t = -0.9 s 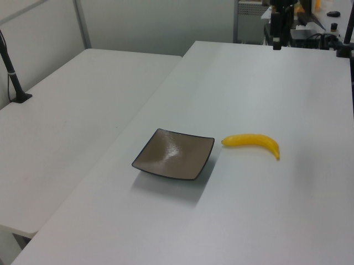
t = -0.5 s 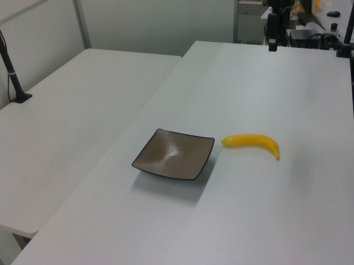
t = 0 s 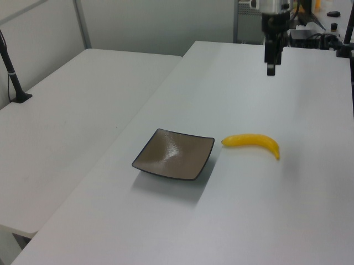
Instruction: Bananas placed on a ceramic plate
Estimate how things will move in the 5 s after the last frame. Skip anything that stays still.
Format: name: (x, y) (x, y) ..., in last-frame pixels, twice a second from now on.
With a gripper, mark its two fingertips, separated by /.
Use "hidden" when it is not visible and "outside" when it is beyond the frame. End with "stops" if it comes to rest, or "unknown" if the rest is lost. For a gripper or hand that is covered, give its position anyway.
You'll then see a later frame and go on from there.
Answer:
yellow banana: (253, 141) (253, 141) (253, 141) (253, 141) (253, 141) (253, 141) (252, 140) (254, 126) (252, 92) (238, 76) (210, 81)
gripper: (277, 65)/(271, 75) (265, 90)/(260, 101) (256, 110)/(251, 122) (257, 125)/(253, 139) (257, 130)/(254, 144) (257, 134)/(254, 145) (257, 139)/(256, 144) (258, 130)/(257, 135) (258, 88)/(256, 93) (249, 71)/(247, 74) (218, 86)/(214, 87)

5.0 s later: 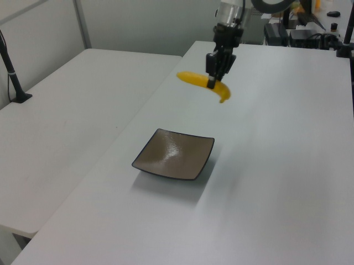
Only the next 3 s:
yellow banana: (206, 83) (184, 98) (176, 126) (173, 141) (174, 149) (173, 152) (172, 152)
gripper: (215, 87)/(210, 88) (192, 101)/(187, 100) (185, 132)/(180, 132) (181, 146)/(176, 147) (185, 151)/(174, 152) (185, 130)/(169, 130) (235, 75)/(223, 83)

